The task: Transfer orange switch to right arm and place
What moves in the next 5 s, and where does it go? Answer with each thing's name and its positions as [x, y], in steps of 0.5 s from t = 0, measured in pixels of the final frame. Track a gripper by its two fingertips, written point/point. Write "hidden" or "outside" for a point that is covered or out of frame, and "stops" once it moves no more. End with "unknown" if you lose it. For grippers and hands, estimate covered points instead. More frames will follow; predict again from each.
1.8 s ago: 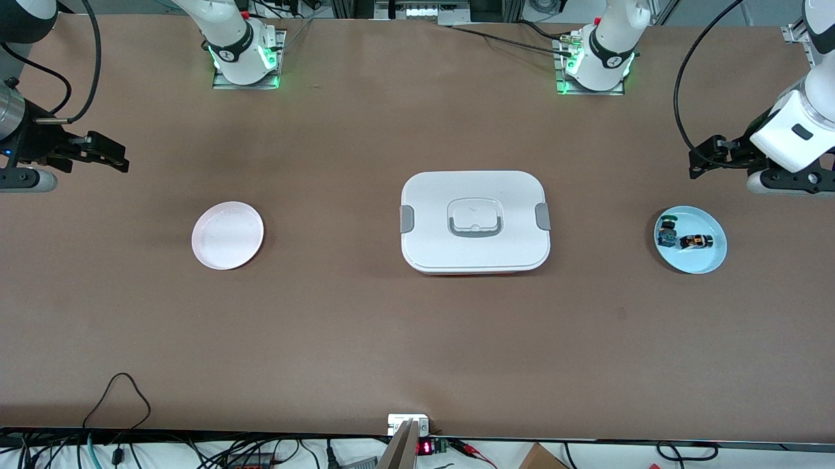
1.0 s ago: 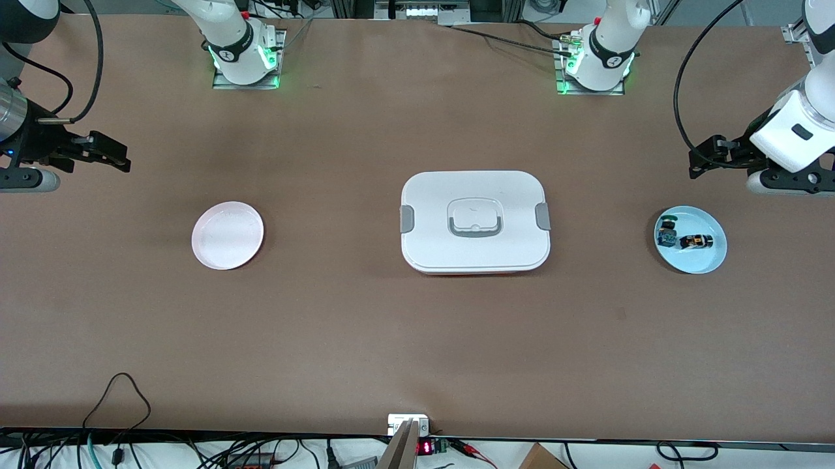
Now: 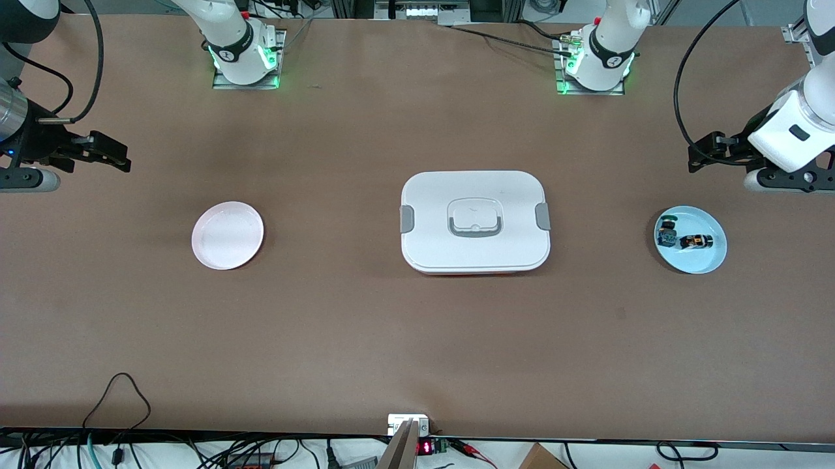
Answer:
robot's left gripper: [692, 168]/[745, 170] [693, 183]/[743, 183] [705, 233]/[747, 227] [689, 254]/[726, 250] [687, 247]/[722, 246] [685, 244]/[719, 242] [683, 242]/[717, 240] [684, 242]/[710, 241] [682, 243]/[707, 242] [708, 244]/[737, 244] [674, 240]/[701, 244]

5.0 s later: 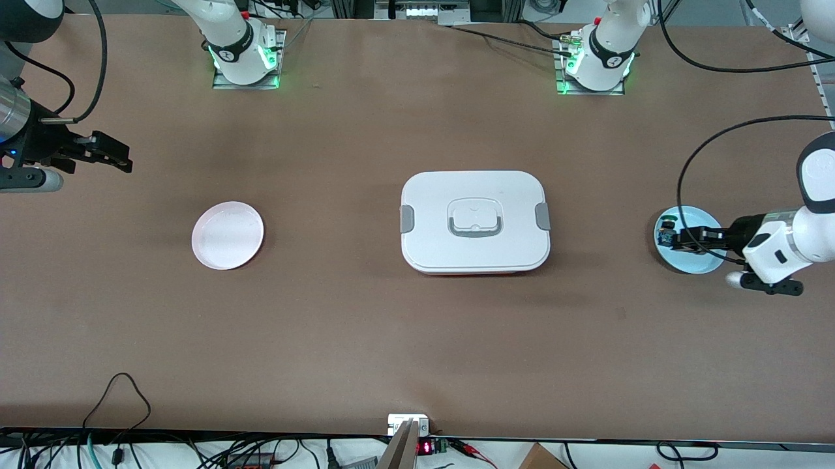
orange and black switch: [688, 240] [593, 223] [531, 206] [474, 189] [422, 172] [383, 153] stops
robot's left gripper: [672, 240]/[699, 245] [580, 215]/[598, 232] [539, 184]/[541, 220] [448, 167]/[447, 207] [421, 153]/[419, 193] [373, 133]/[376, 173] stops
robot's right gripper: [75, 168]/[127, 168] [78, 169]/[131, 167] [114, 169]/[161, 163] [202, 152]/[235, 136] [247, 146]/[268, 128] [302, 160]/[314, 147] [336, 163]/[340, 159] [367, 152]/[371, 148] [379, 146]/[383, 142] stops

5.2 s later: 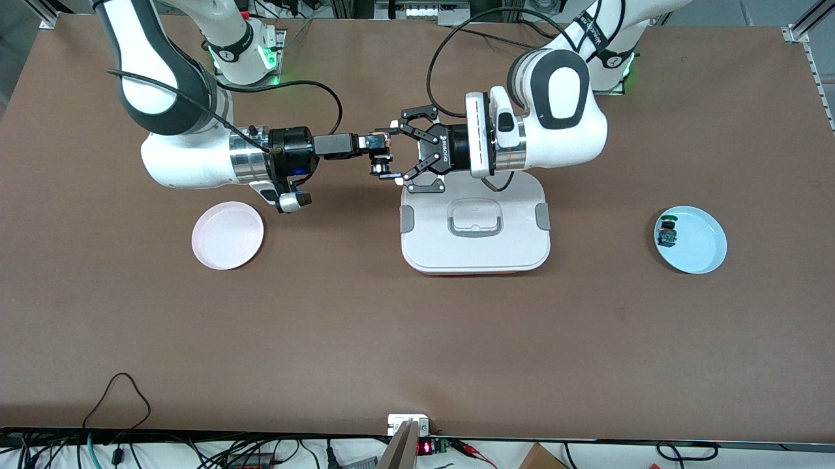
orange and black switch: [380, 152] [380, 154] [380, 154] [372, 156] [351, 161] [319, 173] [284, 184] [241, 193] [210, 205] [211, 215] [212, 225]
robot's left gripper: [375, 136]/[378, 176] [375, 137]/[379, 177] [376, 134]/[380, 179] [398, 135]/[401, 190] [484, 136]/[476, 193] [559, 140]/[552, 189] [600, 155]/[614, 194] [620, 152]/[656, 180] [676, 172]/[731, 181] [698, 160]/[753, 164] [703, 161]/[756, 163]
robot's right gripper: [383, 145]/[384, 140] [385, 149]/[385, 147] [385, 149]/[385, 147] [384, 150]/[383, 148] [359, 156]/[357, 153] [328, 169]/[328, 166] [286, 183]/[292, 180] [229, 191]/[238, 183] [195, 206]/[203, 195] [192, 225]/[197, 212] [202, 236]/[204, 224]

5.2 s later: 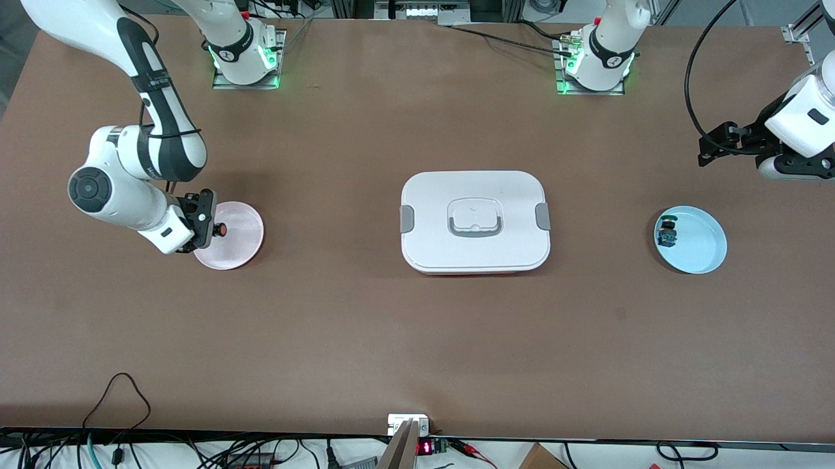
orange and black switch: [213, 228] [231, 229] stops
robot's right gripper: [206, 237]/[208, 225] [224, 238]/[226, 226] [227, 239]/[228, 227] [223, 240]/[224, 228] [223, 240]/[224, 228] [219, 247]/[222, 220] [199, 251]/[203, 216] [173, 249]/[187, 210] [154, 246]/[183, 209] [163, 222]/[201, 202] [142, 202]/[183, 191]

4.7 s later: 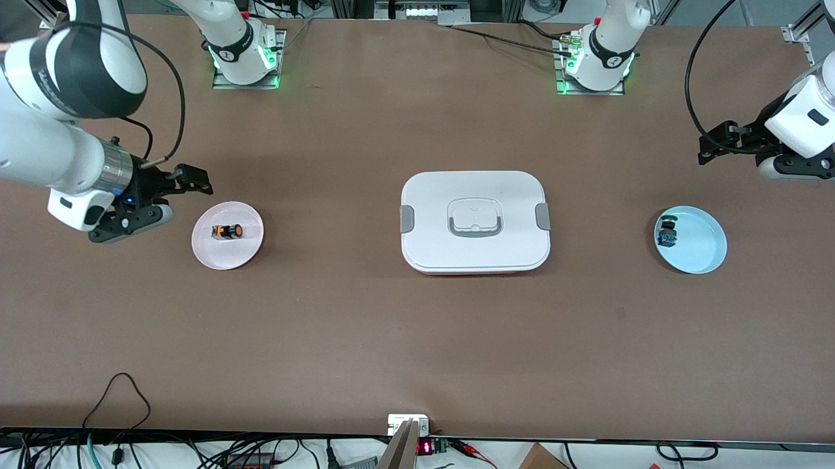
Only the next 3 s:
robot's right gripper: [168, 205]/[207, 191] [117, 203]/[159, 195] [65, 185]/[115, 185] [57, 169]/[107, 172] [72, 184]/[120, 187] [77, 180]/[123, 182] [65, 171]/[114, 173]

